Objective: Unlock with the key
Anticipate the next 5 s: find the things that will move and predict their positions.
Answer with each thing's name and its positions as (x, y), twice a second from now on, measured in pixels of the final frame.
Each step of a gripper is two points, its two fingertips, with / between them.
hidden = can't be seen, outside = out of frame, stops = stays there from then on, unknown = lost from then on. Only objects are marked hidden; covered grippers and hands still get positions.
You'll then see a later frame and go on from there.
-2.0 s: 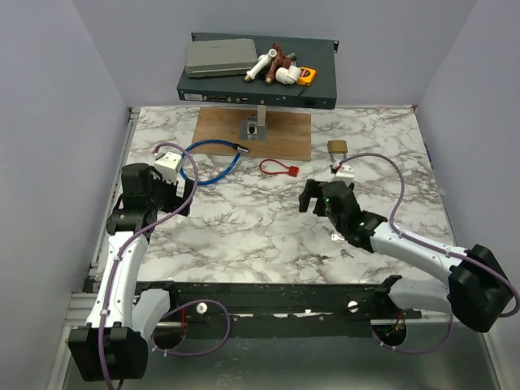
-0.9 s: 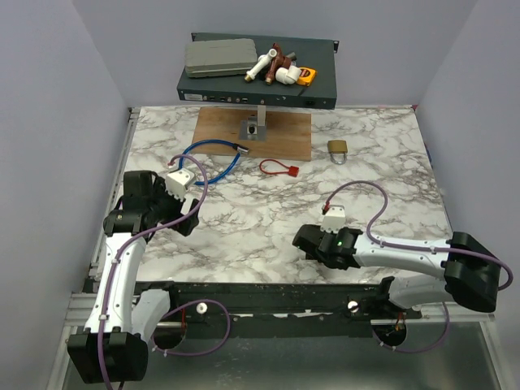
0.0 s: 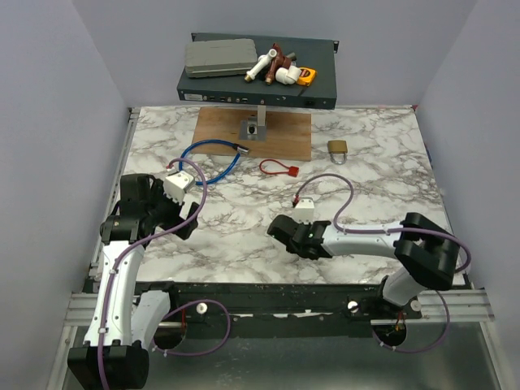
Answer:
small silver keys: hidden hidden (337, 237) hidden (297, 227) stops
robot's left gripper: (173, 207)/(197, 223) (172, 207)/(196, 224) (174, 209)/(197, 226) (173, 208)/(197, 225) (173, 208)/(197, 225) (181, 193)/(202, 212) (187, 165)/(208, 183) (193, 160)/(212, 179) (196, 165)/(213, 184) (206, 170)/(217, 185) (212, 161)/(222, 175)
robot's right gripper: (293, 241)/(295, 241) (284, 220)/(303, 222) (320, 222)/(337, 226) (320, 226)/(322, 227) (290, 220)/(304, 223) (313, 171)/(330, 179) (326, 153)/(340, 160) (330, 151)/(342, 156) (329, 161)/(331, 162) (312, 195)/(313, 195) (300, 193)/(310, 196)

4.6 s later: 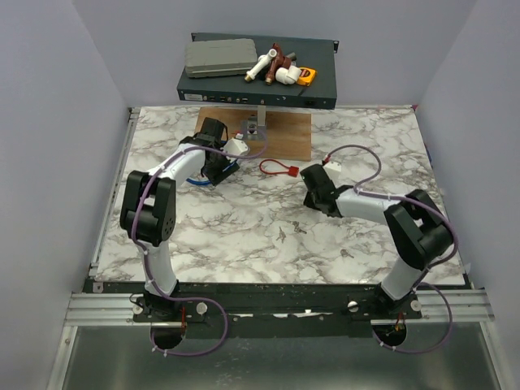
red cable lock: (279, 168) (279, 168) (279, 168) (279, 169) (280, 172) (288, 181) (284, 197) stops
robot's left gripper: (208, 167)/(218, 182) (213, 161)/(224, 177) (214, 159)/(225, 177) (218, 163)/(222, 170) (219, 162)/(226, 176) (224, 180)/(229, 192) (217, 179)/(226, 191) (184, 191)/(197, 199) (180, 198)/(193, 206) stops
robot's right gripper: (310, 200)/(311, 200) (298, 189)/(308, 192) (290, 173)/(300, 176) (288, 165)/(298, 167) (289, 165)/(300, 167) (299, 187)/(308, 188) (293, 194)/(302, 194) (236, 170)/(252, 169) (224, 164)/(240, 163) (221, 165)/(235, 165) (233, 169)/(235, 169)

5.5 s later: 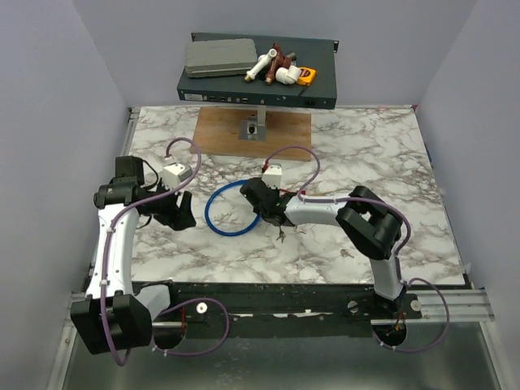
small silver keys: (346, 253) (346, 253) (346, 253) hidden hidden hidden hidden hidden (261, 217) (256, 217) (250, 220)
robot's left gripper: (182, 213)/(196, 223) (196, 216)/(214, 235) (203, 217)/(220, 238) (202, 216)/(218, 237) (201, 216)/(217, 237) (203, 213)/(218, 232) (218, 212)/(231, 235) (245, 212)/(253, 229) (251, 219)/(253, 232) (252, 223)/(252, 225) (249, 225)/(249, 225)
robot's right gripper: (258, 203)/(263, 203) (279, 196)/(296, 199) (337, 239)/(350, 246) (343, 246)/(351, 251) (344, 250)/(345, 251) (338, 238)/(338, 238) (308, 220)/(308, 220) (273, 223)/(273, 223) (263, 216)/(263, 216) (257, 218)/(258, 217) (256, 220)/(256, 220)

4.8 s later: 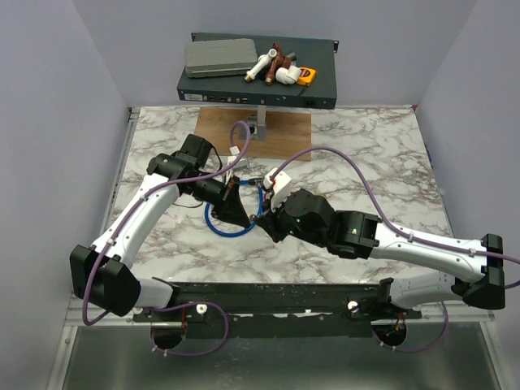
small silver keys: (253, 218) (246, 223) (239, 229) (233, 234) (228, 239) (232, 246) (235, 250) (242, 244) (250, 237) (255, 232) hidden
robot's left gripper: (251, 225)/(251, 225) (241, 222)/(241, 222) (235, 229)/(235, 230) (228, 243)/(228, 244) (227, 247)/(227, 248) (227, 247)/(227, 247) (227, 247)/(227, 248) (227, 246)/(227, 247) (228, 228)/(229, 252) (232, 212)/(239, 241) (263, 203)/(264, 233)
robot's right gripper: (256, 220)/(256, 220) (258, 219)/(259, 218) (249, 222)/(259, 212) (230, 236)/(235, 226) (227, 239)/(229, 233) (229, 242)/(231, 238) (231, 246)/(232, 242) (232, 246)/(232, 246) (239, 247)/(239, 247) (278, 217)/(278, 217) (330, 194)/(330, 195)

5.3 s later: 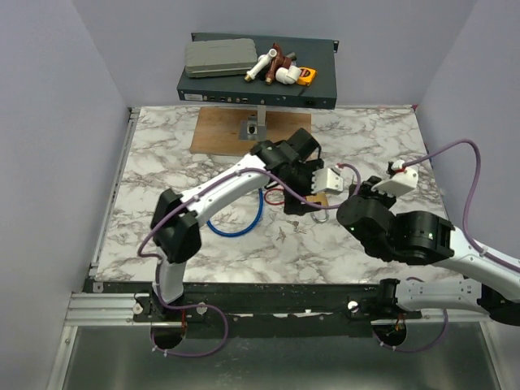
brass padlock: (318, 206) hidden hidden hidden hidden hidden (323, 220) (326, 238) (327, 245) stops
small silver keys: hidden (374, 173) (392, 168) (399, 161) (401, 158) (401, 154) (396, 153) (385, 153) (388, 151) (397, 148) (396, 148)
robot's left gripper: (304, 186)/(302, 214) (313, 191)/(312, 217) (321, 205)/(318, 229) (318, 214)/(316, 225) (320, 222)/(318, 226) (318, 222)/(318, 223) (307, 183)/(307, 184) (285, 201)/(285, 223) (316, 220)/(321, 245) (322, 235)/(330, 260) (317, 232)/(325, 257)
robot's right gripper: (354, 184)/(354, 184) (373, 180)/(373, 180) (392, 175)/(392, 175) (396, 166)/(396, 166) (399, 162)/(399, 162) (402, 159)/(402, 159) (399, 158)/(399, 158) (387, 159)/(387, 159) (390, 155)/(390, 155) (397, 153)/(397, 153) (396, 153)/(396, 153)

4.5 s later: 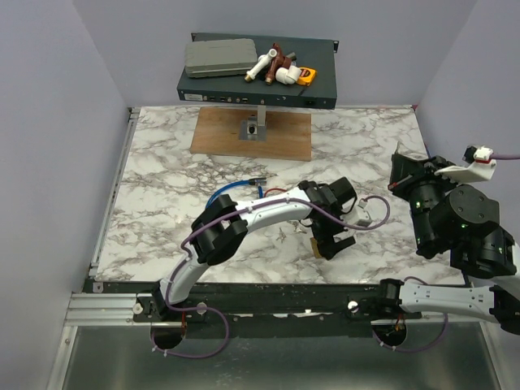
brass padlock: (327, 245) (327, 245) (327, 245) hidden (232, 218) (233, 220) (239, 223) (248, 224) stops
small silver keys: (397, 148) (396, 148) (394, 148) (395, 146) (393, 146) (387, 146) (383, 147) (379, 148) (378, 147) (373, 146) (373, 145)
robot's left gripper: (322, 235)/(330, 259) (317, 232)/(325, 258) (319, 240)/(323, 256) (298, 221)/(306, 236) (230, 218)/(245, 226) (226, 224)/(242, 224) (233, 228)/(253, 226) (227, 212)/(241, 225) (216, 182)/(214, 211) (243, 189)/(227, 210) (257, 206)/(238, 223)
robot's right gripper: (397, 153)/(397, 153) (396, 153)/(396, 153) (394, 153)/(394, 153) (395, 152)/(395, 152) (393, 152)/(393, 152) (384, 152)/(384, 152) (384, 152)/(384, 152) (379, 153)/(379, 153) (377, 153)/(377, 153) (373, 151)/(373, 151) (372, 151)/(372, 151)

